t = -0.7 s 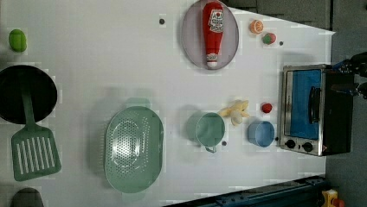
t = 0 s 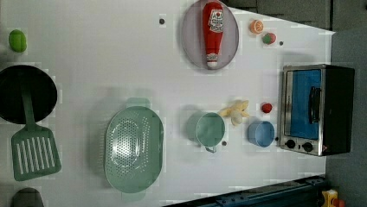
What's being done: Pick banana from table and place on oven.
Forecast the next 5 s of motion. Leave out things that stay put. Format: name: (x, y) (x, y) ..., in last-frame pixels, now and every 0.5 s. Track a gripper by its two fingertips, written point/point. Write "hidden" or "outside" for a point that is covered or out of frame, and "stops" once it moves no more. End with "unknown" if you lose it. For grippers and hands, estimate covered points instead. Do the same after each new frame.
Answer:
peeled plush banana: (235, 112) (235, 112) (235, 111) (234, 110) (234, 109) (242, 110) (267, 112) (326, 109) (363, 107) (357, 118) (348, 121)
black robot gripper: outside (268, 100)/(282, 121) (261, 100)/(274, 119) (248, 101)/(260, 116) (235, 102)/(245, 113) (239, 104)/(249, 113) (264, 105)/(275, 114) (299, 102)/(314, 113) outside outside (348, 113)/(360, 125)

